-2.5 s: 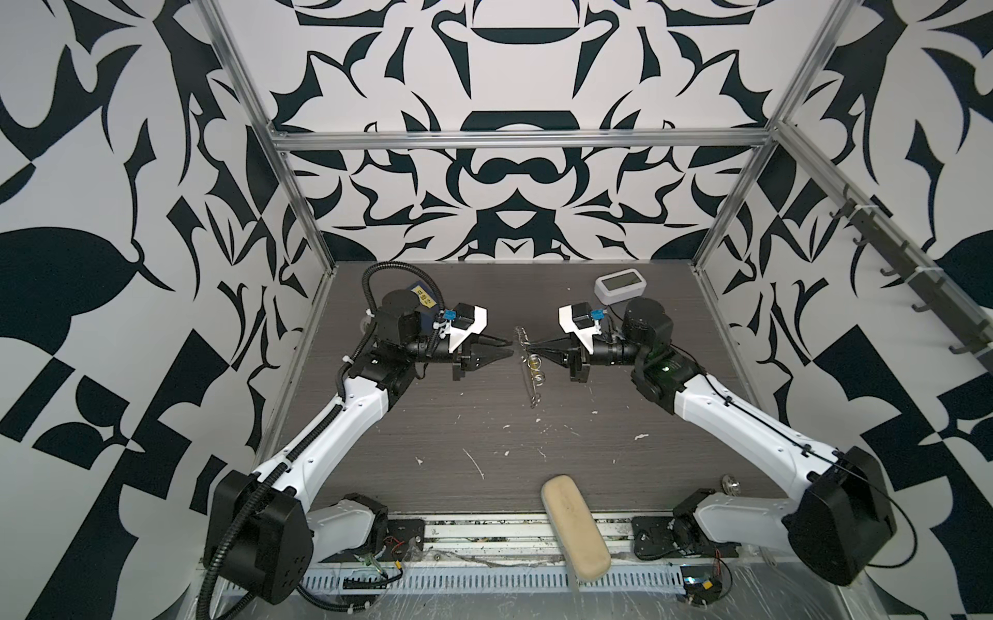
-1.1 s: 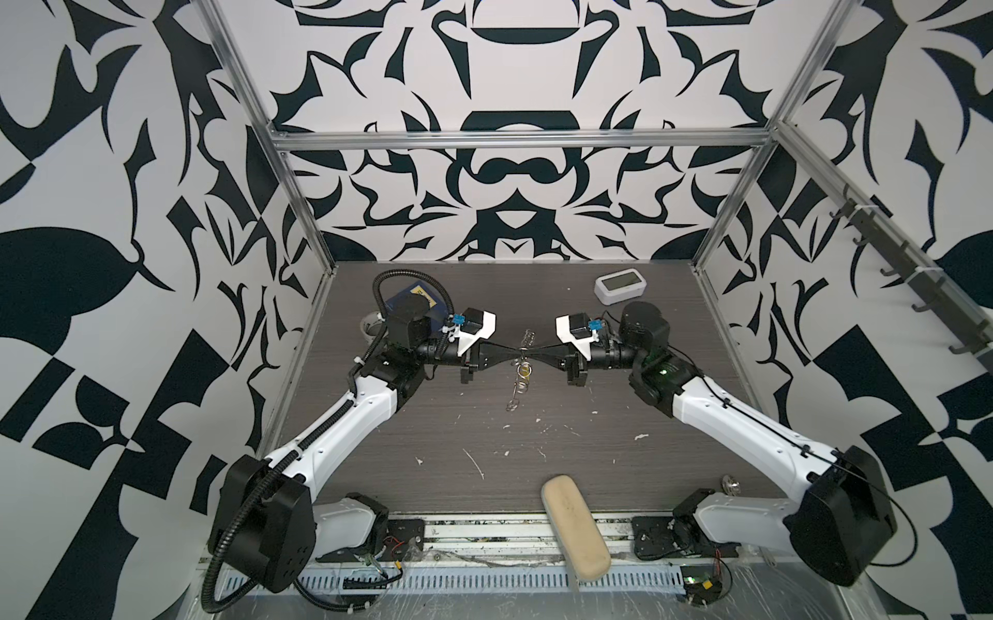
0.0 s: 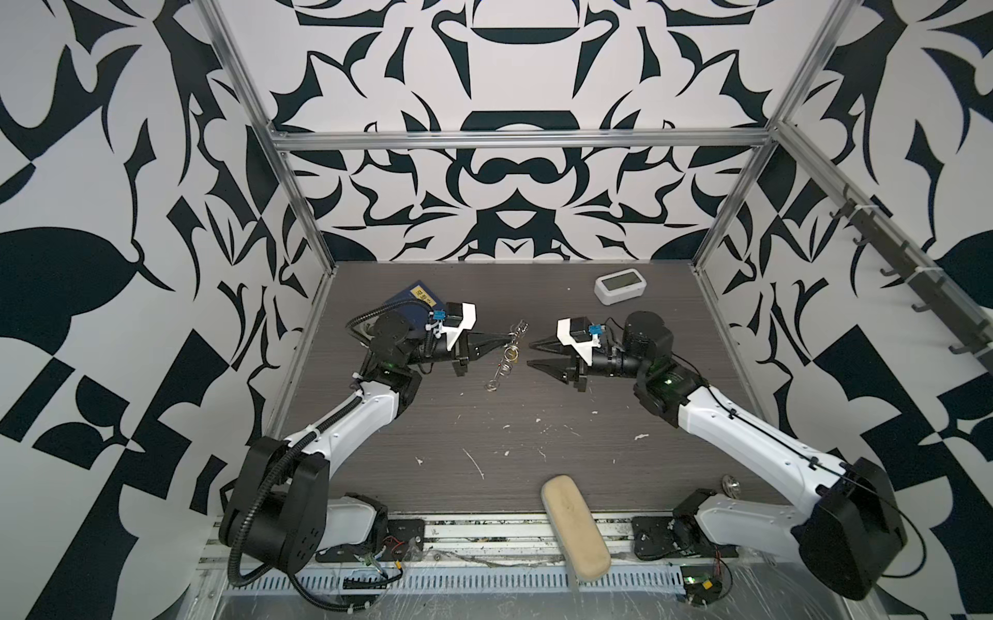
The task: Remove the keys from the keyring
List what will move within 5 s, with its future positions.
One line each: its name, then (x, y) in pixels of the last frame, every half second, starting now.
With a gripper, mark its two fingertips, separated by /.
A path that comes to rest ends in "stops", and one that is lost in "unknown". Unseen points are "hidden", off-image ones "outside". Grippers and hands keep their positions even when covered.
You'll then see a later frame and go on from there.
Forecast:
metal keyring plate with small rings: (507, 355) (513, 357) (511, 358) (513, 359) (516, 357) (524, 345) (531, 331) (537, 318) (544, 309) stops
key with yellow tag: (511, 355) (518, 353) (520, 350) (528, 347) (532, 343) (536, 332) (541, 319) (550, 305) (560, 295) stops
left gripper: (512, 336)/(512, 341) (512, 335)/(512, 339) (512, 335)/(512, 339) (513, 338)/(513, 343) (515, 337)/(515, 341) (522, 326)/(523, 330) (528, 315)/(529, 318) (533, 305)/(534, 308) (540, 297)/(541, 300) (543, 289)/(545, 292) (544, 286)/(545, 289)
right gripper: (527, 344)/(526, 363) (522, 341)/(522, 360) (517, 343)/(517, 357) (523, 345)/(523, 352) (527, 342)/(527, 347) (535, 328)/(533, 334) (543, 314)/(540, 320) (549, 303)/(546, 308) (554, 295)/(551, 299) (560, 290)/(557, 295) (561, 289)/(558, 294)

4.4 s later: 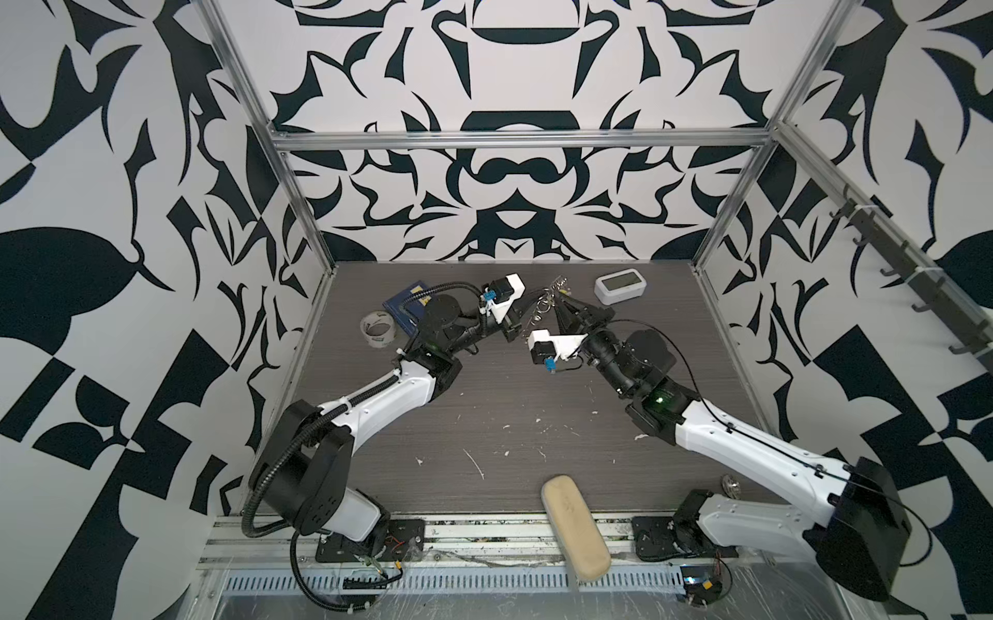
metal keyring plate with small rings: (546, 307) (543, 306) (541, 307) (541, 305) (542, 301) (539, 295) (537, 295) (536, 296) (538, 295) (548, 248) (560, 191)
key with yellow tag: (563, 293) (566, 291) (566, 291) (563, 290) (560, 288) (552, 286) (548, 286) (545, 287) (549, 285) (552, 245) (555, 194)
left gripper: (543, 291)/(545, 295) (544, 286)/(545, 289) (545, 285)/(546, 288) (544, 284)/(546, 287) (542, 283)/(544, 286) (537, 281)/(538, 284) (533, 283)/(534, 286) (531, 285)/(533, 288) (533, 285)/(535, 288) (538, 242)/(540, 246) (543, 189)/(546, 192)
right gripper: (559, 291)/(555, 296) (561, 289)/(558, 294) (560, 290)/(556, 294) (557, 289)/(554, 293) (553, 289)/(550, 294) (545, 286)/(541, 290) (541, 286)/(538, 291) (539, 287)/(537, 291) (544, 287)/(541, 291) (547, 245)/(544, 250) (551, 192)/(548, 198)

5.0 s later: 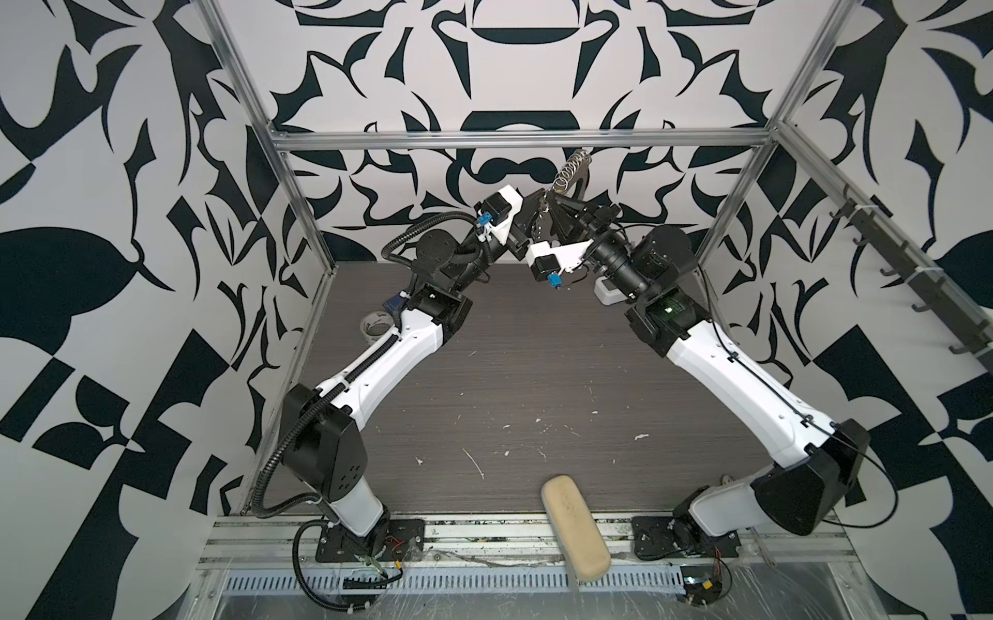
metal keyring plate with small rings: (560, 191) (549, 194) (549, 192) (549, 192) (550, 206) (548, 219) (548, 219) (550, 237) (551, 264) (551, 277) (550, 282)
key with yellow tag: (555, 194) (553, 196) (556, 199) (557, 203) (552, 205) (550, 200) (549, 200) (550, 220) (551, 249) (551, 263) (551, 266)
left gripper: (543, 189)/(546, 192) (543, 188)/(546, 191) (544, 190)/(547, 193) (545, 189)/(548, 193) (546, 185)/(549, 188) (543, 181)/(546, 184) (541, 184)/(545, 187) (543, 205)/(546, 208) (546, 235)/(548, 239) (546, 250)/(548, 255) (546, 255)/(548, 260)
right gripper: (551, 192)/(548, 198) (552, 191)/(547, 199) (554, 197)/(546, 208) (551, 215)/(542, 226) (557, 229)/(546, 244) (579, 220)/(563, 242) (612, 180)/(589, 206) (606, 163)/(589, 191) (581, 197)/(575, 220) (572, 222)/(569, 241) (559, 238)/(559, 253)

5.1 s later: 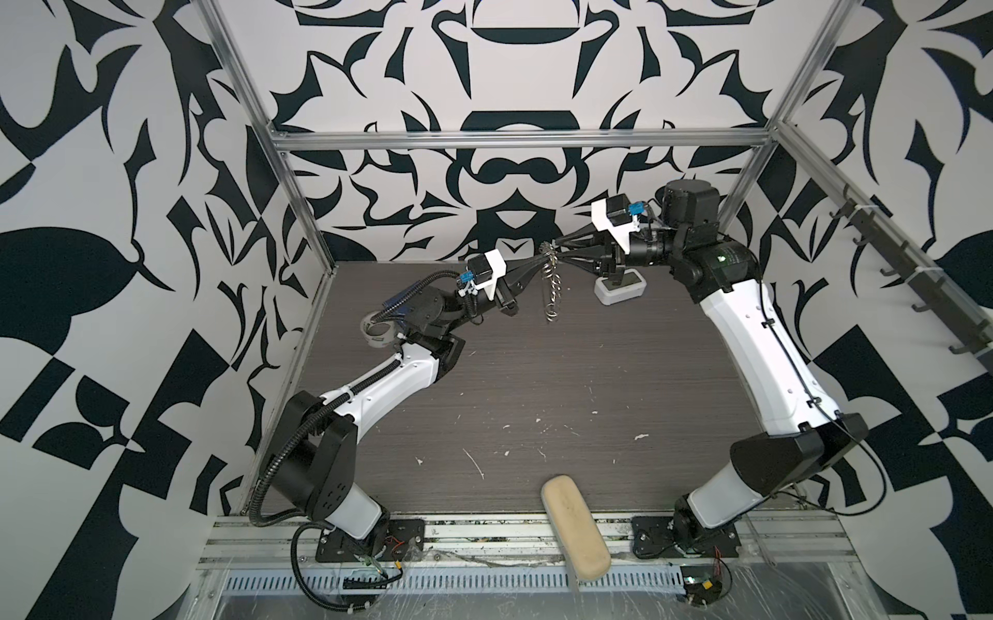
key with yellow tag: (551, 267) (551, 273) (554, 279) (557, 283) (554, 279) (541, 273) (537, 268) (535, 265) (533, 262) (531, 262) (531, 271)
left gripper: (546, 256)/(548, 260) (548, 256)/(549, 260) (548, 257)/(549, 261) (547, 257)/(549, 262) (545, 255)/(547, 260) (539, 251)/(541, 256) (535, 245)/(537, 249) (533, 241)/(535, 244) (531, 239)/(533, 243) (529, 239)/(531, 244) (530, 248)/(532, 252)

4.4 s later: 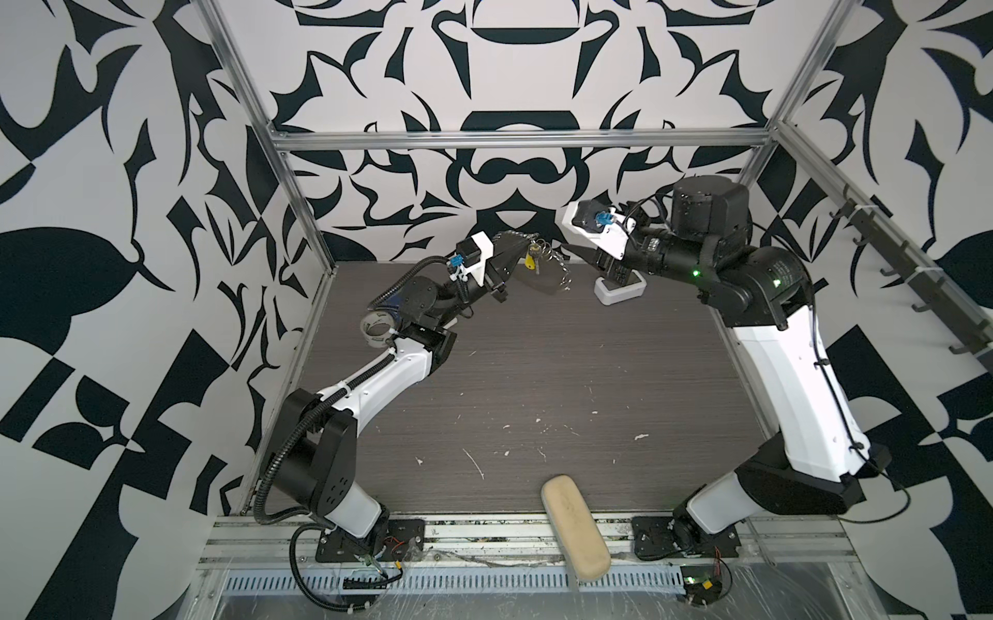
metal keyring plate with small rings: (541, 265) (541, 273) (541, 282) (541, 290) (540, 290) (538, 292) (538, 295) (534, 300) (530, 305) stops
key with yellow tag: (531, 260) (531, 269) (531, 278) (531, 287) (532, 291) (528, 290) (527, 291) (526, 296) (520, 300) stops
left gripper: (529, 237)/(531, 242) (530, 246)/(532, 251) (531, 255)/(533, 259) (532, 263)/(534, 268) (532, 267)/(534, 271) (532, 268)/(533, 272) (525, 260)/(530, 274) (504, 255)/(513, 270) (502, 264)/(508, 272) (518, 277)/(519, 284) (525, 281)/(525, 287)
right gripper: (559, 240)/(559, 250) (554, 243)/(553, 254) (549, 245)/(548, 259) (545, 248)/(543, 263) (532, 257)/(535, 270) (532, 259)/(535, 269) (532, 262)/(534, 269) (529, 269)/(530, 275) (524, 277)/(526, 281) stops

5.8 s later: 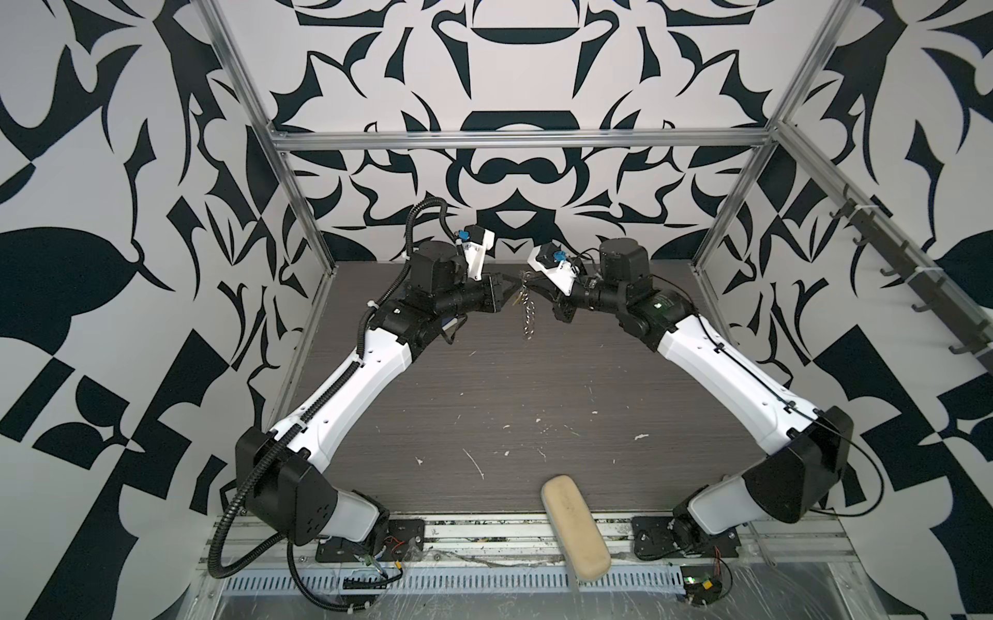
metal keyring plate with small rings: (527, 307) (527, 304) (523, 302) (520, 301) (516, 297) (514, 287) (515, 284) (514, 289) (512, 297) (515, 291) (512, 289)
key with yellow tag: (517, 296) (523, 291) (526, 291) (523, 287) (520, 284) (520, 280) stops

